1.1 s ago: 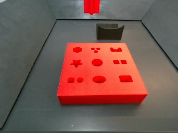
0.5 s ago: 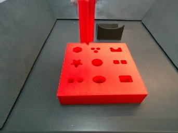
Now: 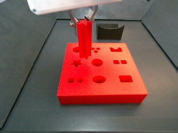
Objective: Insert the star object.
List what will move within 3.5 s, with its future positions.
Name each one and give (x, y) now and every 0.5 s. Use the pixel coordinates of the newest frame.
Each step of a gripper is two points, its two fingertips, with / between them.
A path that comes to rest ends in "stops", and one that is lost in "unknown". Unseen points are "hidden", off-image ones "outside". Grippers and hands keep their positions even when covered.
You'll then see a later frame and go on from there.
red star peg: (85, 39) (76, 46) (75, 47) (75, 47) (75, 49) (76, 53) (80, 55) (82, 59)
red block with shaped holes: (100, 73) (100, 73) (100, 73) (100, 73) (100, 73) (101, 73) (104, 73) (106, 73)
gripper: (89, 31)/(76, 34) (81, 39)/(69, 42) (81, 40)/(69, 42) (81, 41)/(69, 42) (81, 43)/(68, 44) (81, 47)/(69, 48) (85, 50)/(73, 51) (89, 55)/(77, 55)

